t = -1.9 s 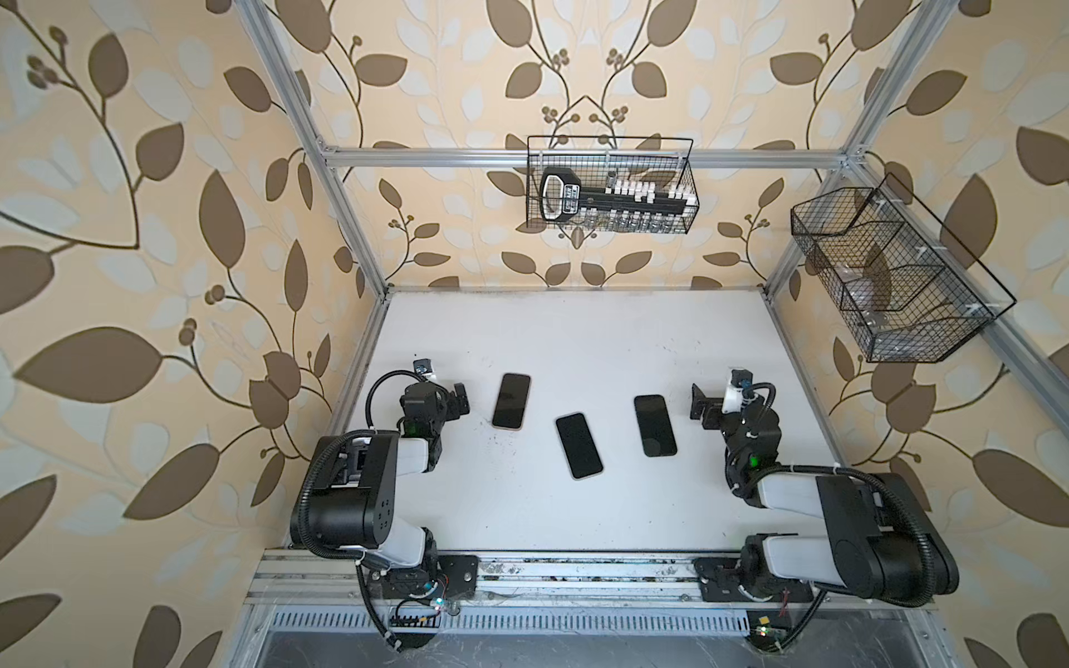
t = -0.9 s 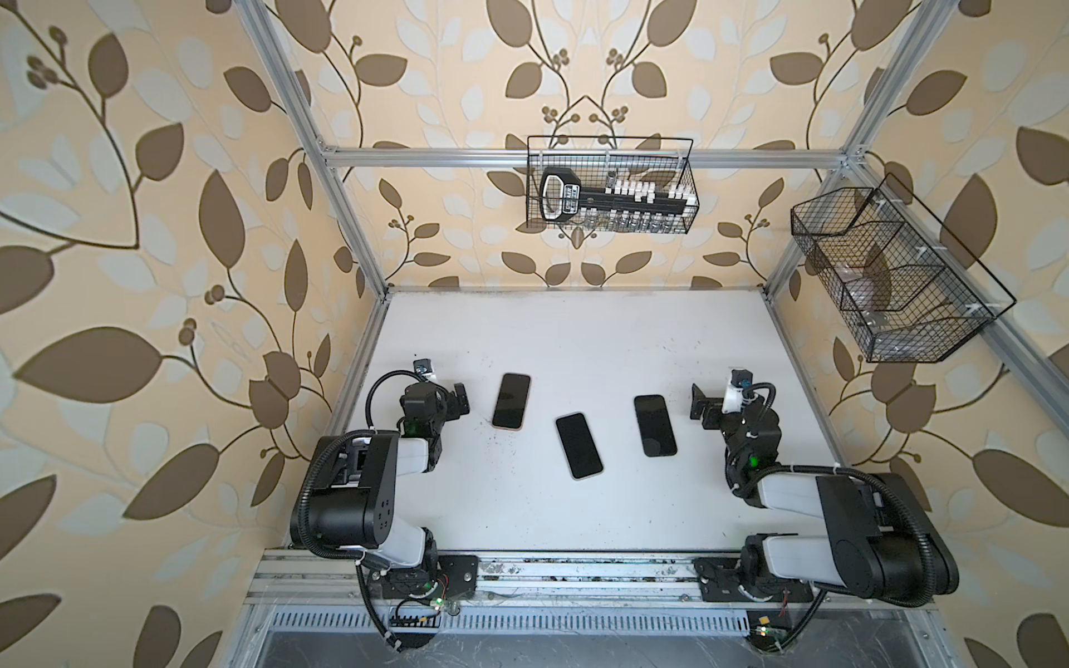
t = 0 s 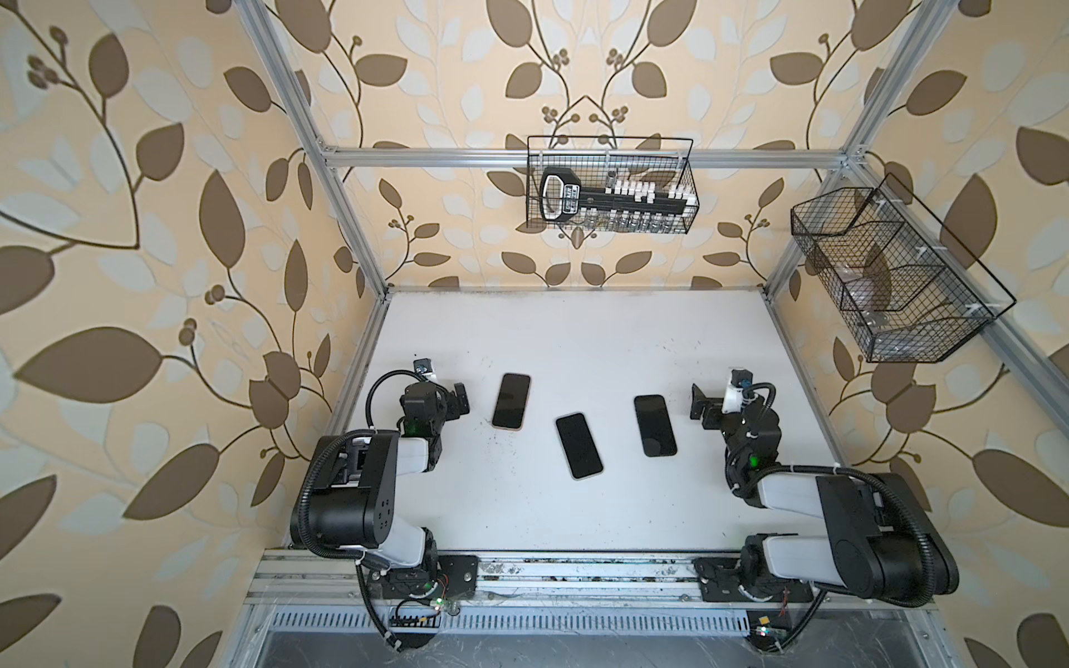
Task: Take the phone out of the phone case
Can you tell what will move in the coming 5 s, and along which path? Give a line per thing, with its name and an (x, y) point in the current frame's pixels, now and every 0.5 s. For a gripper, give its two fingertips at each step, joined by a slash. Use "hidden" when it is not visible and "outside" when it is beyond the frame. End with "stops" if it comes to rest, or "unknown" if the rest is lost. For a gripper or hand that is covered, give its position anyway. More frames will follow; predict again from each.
left gripper: (466, 407)/(454, 414) (461, 397)/(449, 406) (454, 364)/(441, 365) (459, 378)/(446, 377) (465, 391)/(452, 389) (468, 392)/(455, 391) (470, 392)/(456, 390) (471, 392)/(458, 389) stops
right gripper: (693, 411)/(705, 423) (697, 407)/(710, 421) (655, 385)/(670, 401) (607, 425)/(617, 445) (581, 445)/(590, 468) (601, 426)/(612, 446) (633, 423)/(664, 434) (631, 431)/(671, 436) stops

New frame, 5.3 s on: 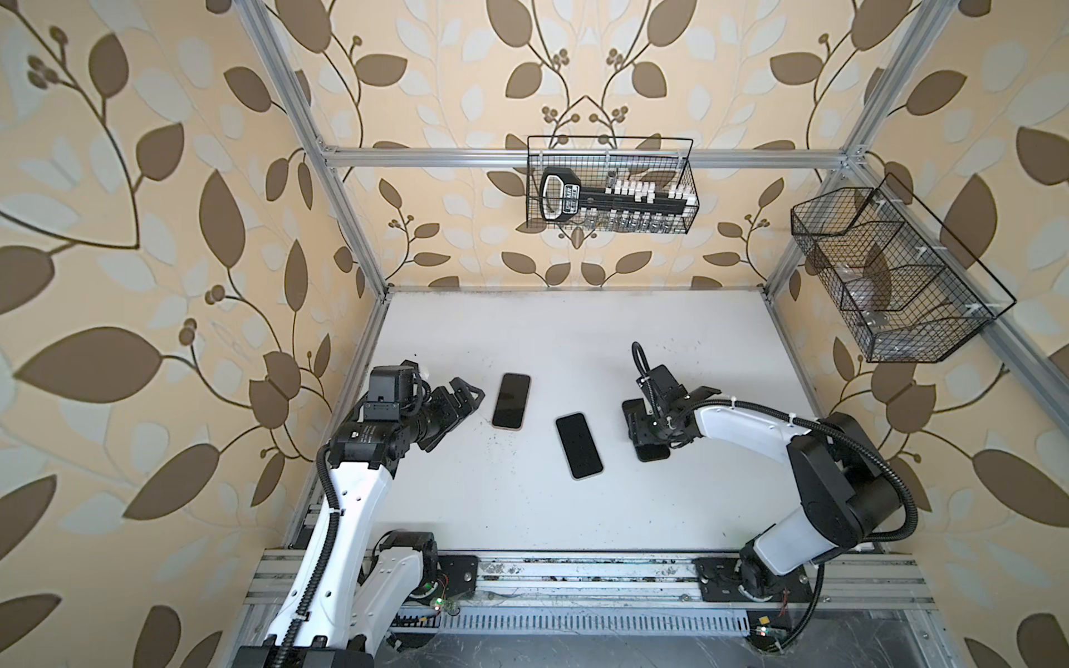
black phone in dark case: (646, 429) (633, 426) (605, 413) (592, 417) (588, 415) (584, 413) (577, 390) (573, 338) (575, 327) stops
left gripper: (484, 394)/(466, 389) (520, 393)/(501, 388) (565, 396)/(550, 388) (574, 389)/(561, 387) (576, 390)/(566, 392) (571, 391)/(564, 395) (565, 369)/(560, 375) (558, 325)/(555, 333) (558, 316)/(556, 325) stops
right gripper: (631, 434)/(665, 431) (619, 434)/(652, 428) (593, 425)/(625, 416) (579, 428)/(611, 417) (575, 426)/(608, 416) (578, 411)/(603, 415) (597, 391)/(613, 412) (608, 385)/(630, 403) (595, 372)/(615, 389) (585, 358)/(604, 376) (584, 349)/(601, 367)

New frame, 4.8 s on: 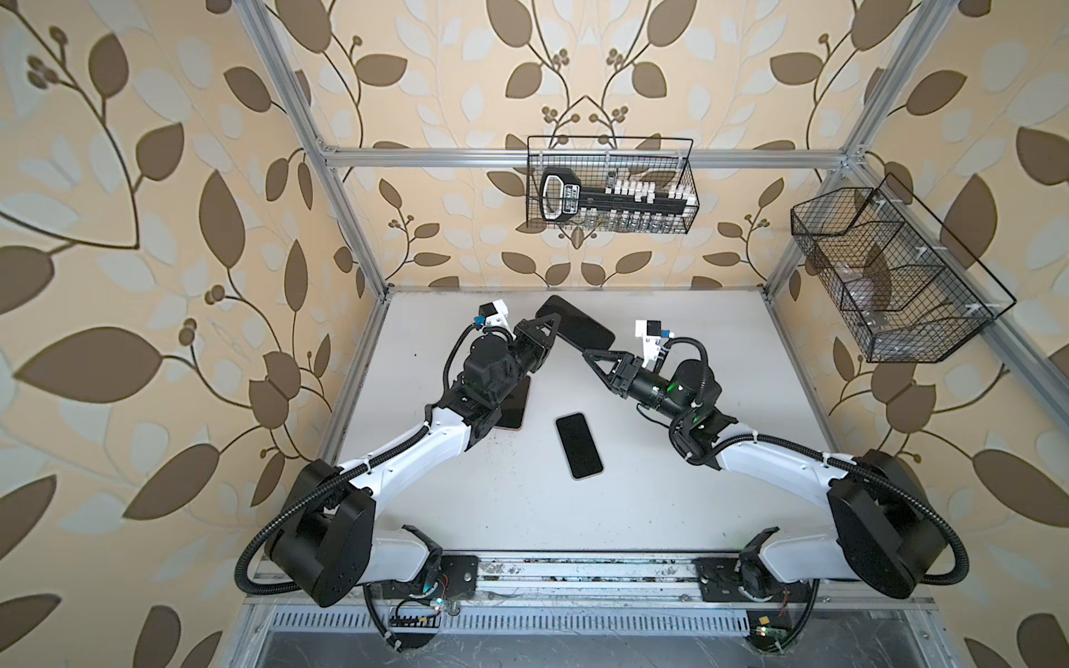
right gripper: (583, 351)/(601, 371) (586, 346)/(600, 361) (586, 342)/(597, 355) (583, 342)/(594, 354) (580, 343)/(590, 354) (577, 346)/(588, 356) (576, 346)/(587, 357) (580, 346)/(590, 357) (576, 344)/(588, 357) (576, 349)/(581, 359) (582, 364)/(588, 374)

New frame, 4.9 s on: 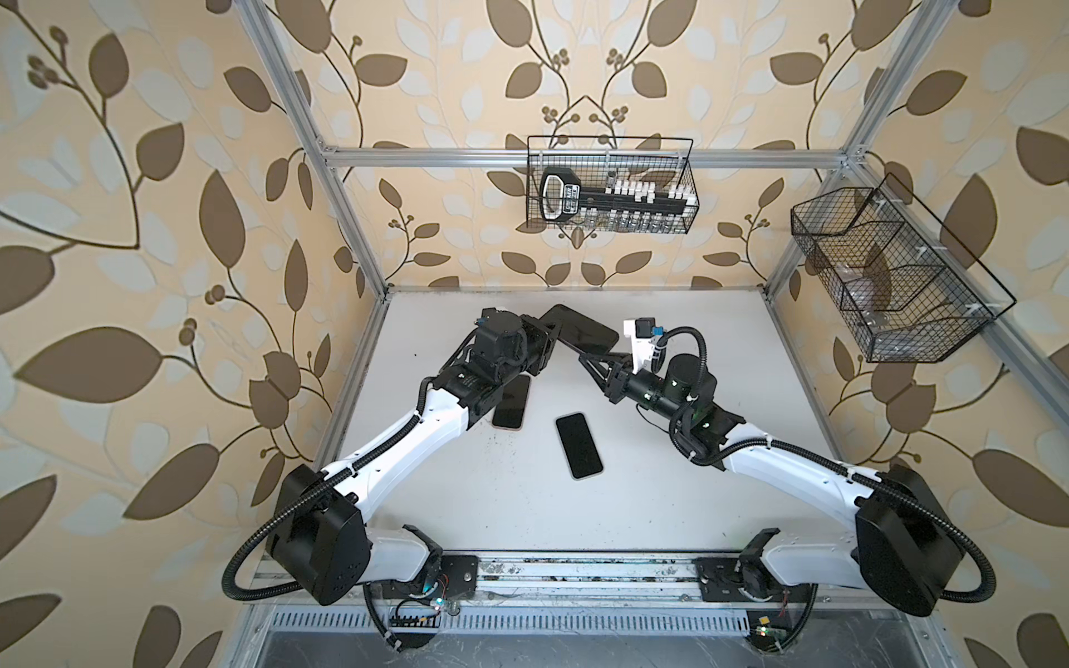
black phone in dark case: (578, 331) (566, 310) (564, 305) (563, 315) (579, 323) (589, 333) (594, 336) stops
left gripper: (558, 326)/(556, 334) (546, 302)/(544, 310) (544, 296)/(542, 304) (547, 300)/(545, 309) (567, 302)/(565, 309) (583, 310)/(579, 315) (590, 312)/(585, 317) stops
right gripper: (578, 352)/(583, 362) (594, 395)/(603, 405) (605, 397)/(621, 412) (608, 379)/(629, 378) (612, 378)/(630, 365) (615, 384)/(628, 370) (615, 378)/(624, 364) (613, 378)/(620, 363) (611, 381)/(616, 366) (608, 384)/(613, 370) (604, 388)/(609, 376)

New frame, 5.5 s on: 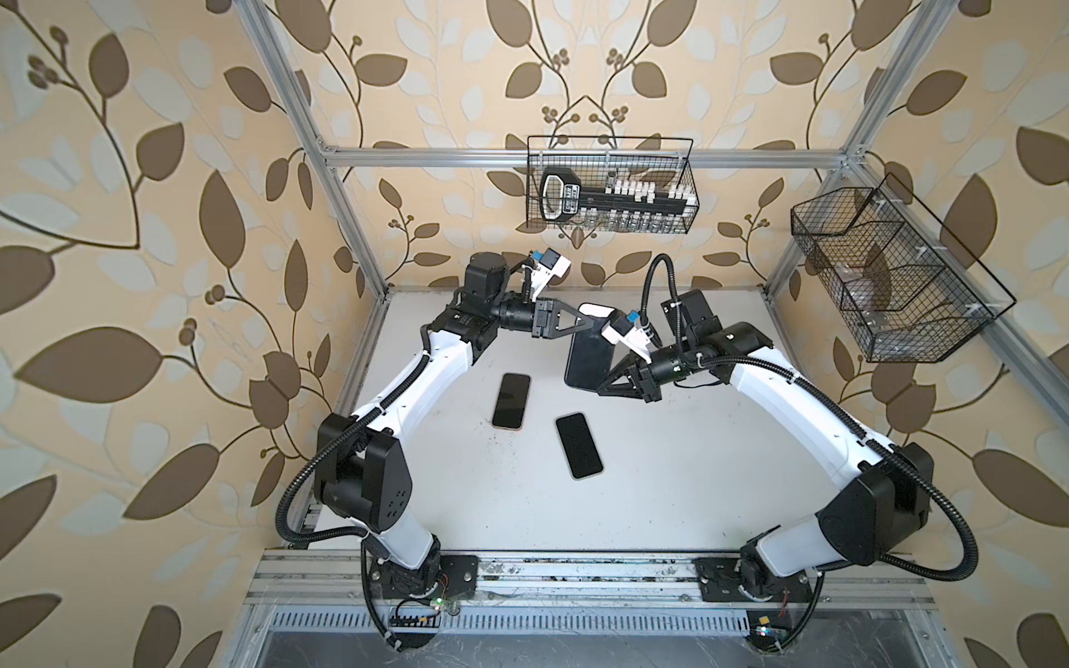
black phone in dark case: (591, 347) (585, 347) (588, 337) (578, 320) (573, 335) (570, 327) (573, 326) (575, 326) (578, 329) stops
left gripper: (593, 322)/(588, 326) (596, 319)/(591, 323) (596, 309)/(591, 314) (572, 295)/(569, 304) (558, 312)/(556, 322) (552, 307)/(551, 317) (555, 306)/(553, 316) (556, 306)/(555, 316) (560, 307)/(558, 317) stops
right gripper: (598, 392)/(603, 382) (584, 394)/(589, 387) (592, 387)/(595, 379) (620, 380)/(628, 366) (617, 366)/(632, 374) (604, 364)/(619, 374) (600, 361)/(615, 372) (600, 361)/(613, 371) (598, 361)/(610, 371) (604, 358)/(611, 368) (613, 353)/(613, 364)

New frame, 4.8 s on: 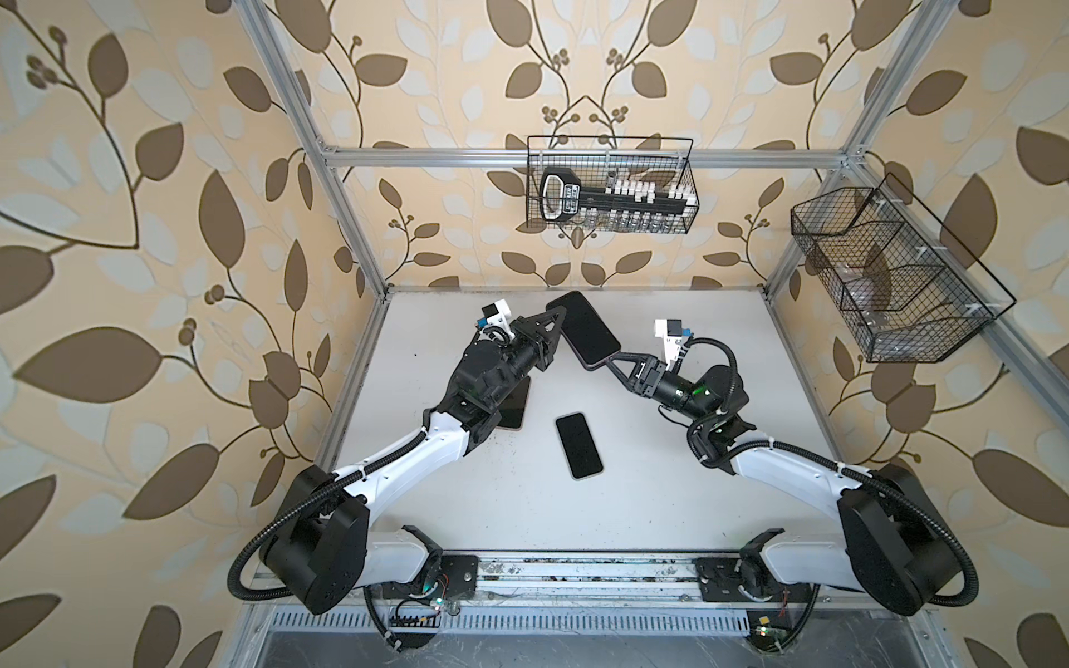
black phone in dark case: (583, 331) (589, 331) (595, 329) (601, 329) (607, 325) (607, 325) (602, 329) stops
left gripper: (565, 307)/(563, 317) (570, 308)/(569, 318) (576, 306)/(574, 317) (583, 307)/(580, 321) (581, 307)/(571, 337) (582, 321)/(574, 361) (597, 330)/(591, 373) (602, 327)/(597, 369) (603, 322)/(598, 364) (600, 329)/(596, 360) (596, 339)/(593, 356)
right gripper: (608, 356)/(611, 366) (617, 352)/(614, 363) (621, 350)/(616, 362) (628, 349)/(623, 361) (632, 345)/(626, 356) (629, 345)/(622, 356) (622, 347)/(615, 359) stops

